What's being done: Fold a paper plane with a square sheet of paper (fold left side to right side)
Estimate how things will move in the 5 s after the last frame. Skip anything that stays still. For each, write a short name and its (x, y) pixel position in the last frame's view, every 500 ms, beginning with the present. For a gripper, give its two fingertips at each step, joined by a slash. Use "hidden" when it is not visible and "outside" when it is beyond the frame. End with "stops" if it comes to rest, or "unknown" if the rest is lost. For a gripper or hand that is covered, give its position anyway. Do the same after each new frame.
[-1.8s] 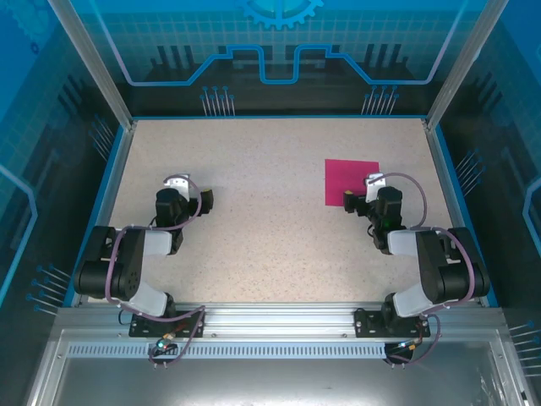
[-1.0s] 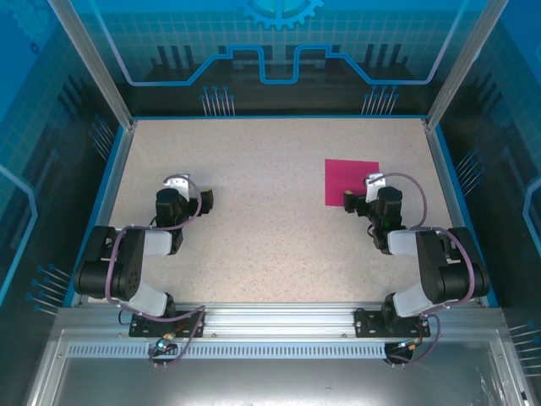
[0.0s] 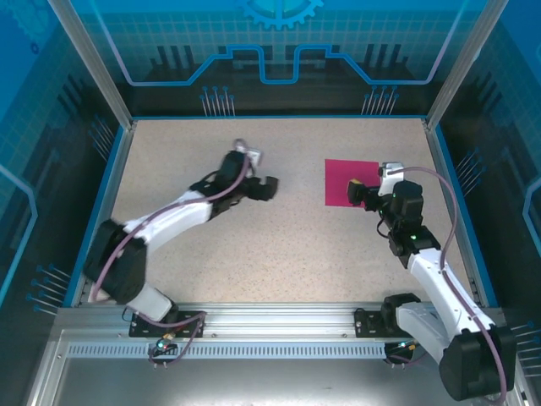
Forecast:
pink square paper sheet: (353, 184) (353, 184) (342, 190) (330, 196) (298, 208) (288, 211) (287, 211) (285, 211) (287, 201) (293, 186) (298, 176)
robot's left gripper: (244, 175)/(272, 182) (325, 177)/(349, 189) (330, 189)/(353, 200) (312, 203)/(334, 216) (274, 219)/(297, 233) (261, 218)/(286, 223) (264, 234)/(282, 231) (264, 234)/(278, 232) (258, 231)/(273, 227) (237, 202)/(253, 194) (257, 181)/(265, 179)
robot's right gripper: (355, 181)/(386, 180) (364, 202)/(396, 205) (365, 207)/(397, 210) (364, 208)/(395, 211) (350, 213)/(380, 216) (313, 206)/(342, 204) (293, 201)/(320, 200) (287, 211)/(312, 209) (288, 217)/(299, 216) (294, 205)/(298, 206) (306, 189)/(308, 188)

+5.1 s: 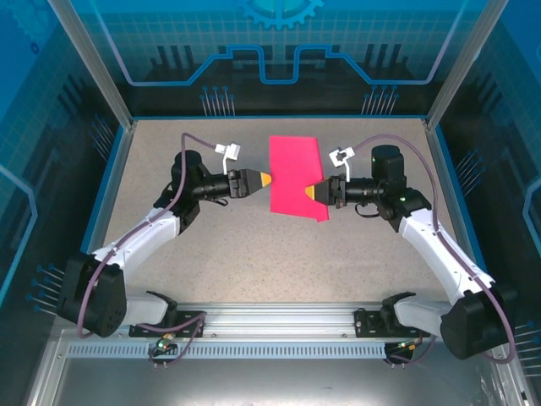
pink square paper sheet: (298, 177) (295, 181) (303, 195) (292, 213) (297, 215) (304, 214) stops
robot's left gripper: (263, 180)/(270, 179) (275, 179)/(279, 181) (280, 195)/(280, 195) (271, 212)/(271, 212) (271, 213)/(277, 210) (294, 205)/(303, 200) (295, 207)/(303, 203) (296, 208)/(303, 205) (289, 210)/(298, 205) (288, 217)/(298, 213) (290, 218)/(298, 215)
robot's right gripper: (307, 190)/(308, 189) (305, 193)/(307, 192) (311, 196)/(330, 196) (315, 212)/(320, 213) (309, 224)/(313, 224) (308, 224)/(312, 224) (311, 205)/(321, 208) (305, 207)/(310, 210) (311, 211)/(311, 211) (316, 215)/(316, 215) (321, 214)/(331, 216)

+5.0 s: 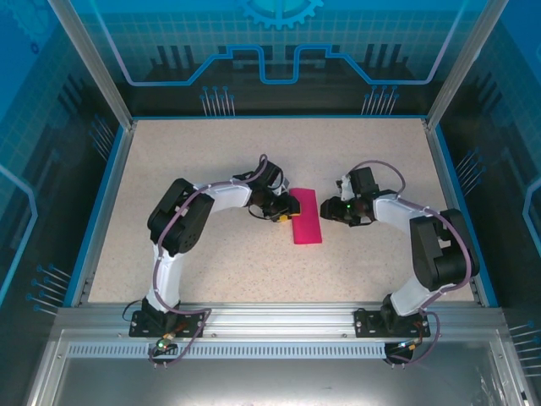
robot's right gripper: (322, 214)/(333, 216) (330, 221)/(339, 223) (330, 221)/(338, 223) (318, 219)/(319, 219) (313, 222)/(314, 222) (315, 222)/(316, 223) (316, 220)/(318, 220) (321, 211)/(324, 212) (315, 218)/(317, 219) (311, 221)/(313, 222) (312, 222)/(314, 223)

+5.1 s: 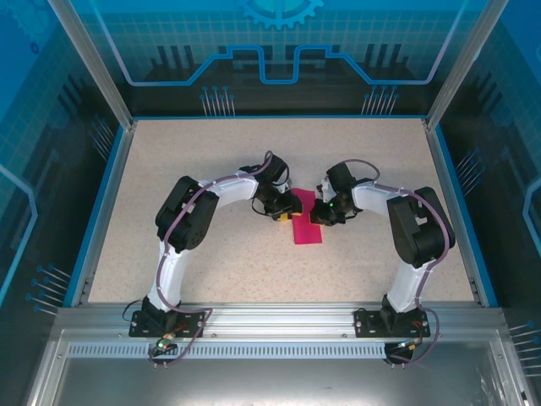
robot's left gripper: (290, 219)/(299, 216) (281, 217)/(294, 213) (300, 214)/(305, 212) (297, 218)/(302, 217) (287, 221)/(292, 219) (292, 213)/(297, 211) (296, 217)/(302, 215) (296, 217)/(301, 215) (296, 217)/(303, 215) (296, 218)/(303, 215) (296, 228)/(303, 226)
robot's right gripper: (312, 222)/(314, 223) (312, 222)/(314, 223) (312, 222)/(314, 223) (312, 222)/(314, 223) (310, 223)/(312, 223) (310, 223)/(312, 223) (309, 222)/(311, 223) (309, 206)/(310, 206) stops

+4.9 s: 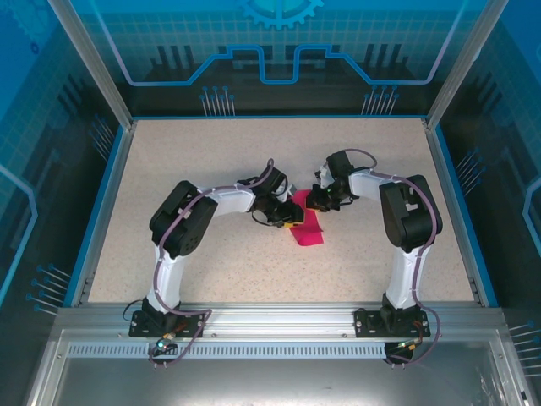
robot's left gripper: (296, 225)/(303, 223) (299, 241)/(305, 240) (301, 242)/(308, 241) (308, 238)/(311, 237) (309, 244)/(312, 243) (305, 257)/(308, 256) (303, 221)/(305, 220) (303, 227)/(305, 226) (302, 228)/(305, 227) (302, 228)/(304, 227) (291, 215)/(295, 214)
robot's right gripper: (307, 208)/(309, 208) (307, 209)/(308, 210) (307, 209)/(308, 210) (306, 209)/(308, 210) (306, 209)/(308, 210) (306, 209)/(308, 210) (306, 209)/(308, 210) (304, 207)/(306, 208) (312, 204)/(316, 205) (318, 235)/(320, 236) (318, 236)/(321, 236)

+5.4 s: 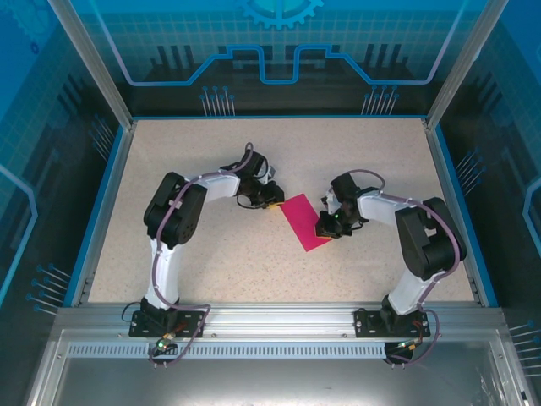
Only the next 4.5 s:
pink square paper sheet: (305, 222) (299, 230) (298, 230) (297, 230) (296, 230) stops
robot's left gripper: (278, 204)/(282, 202) (263, 193)/(269, 191) (263, 218)/(270, 215) (262, 217)/(269, 214) (262, 217)/(268, 213) (262, 215)/(269, 212) (281, 228)/(287, 226) (282, 235)/(288, 233) stops
robot's right gripper: (319, 236)/(321, 237) (307, 242)/(312, 243) (306, 236)/(328, 237) (298, 247)/(325, 245) (292, 253)/(319, 250) (283, 254)/(310, 253) (305, 234)/(329, 239) (310, 233)/(329, 239) (307, 235)/(321, 241) (299, 239)/(312, 245)

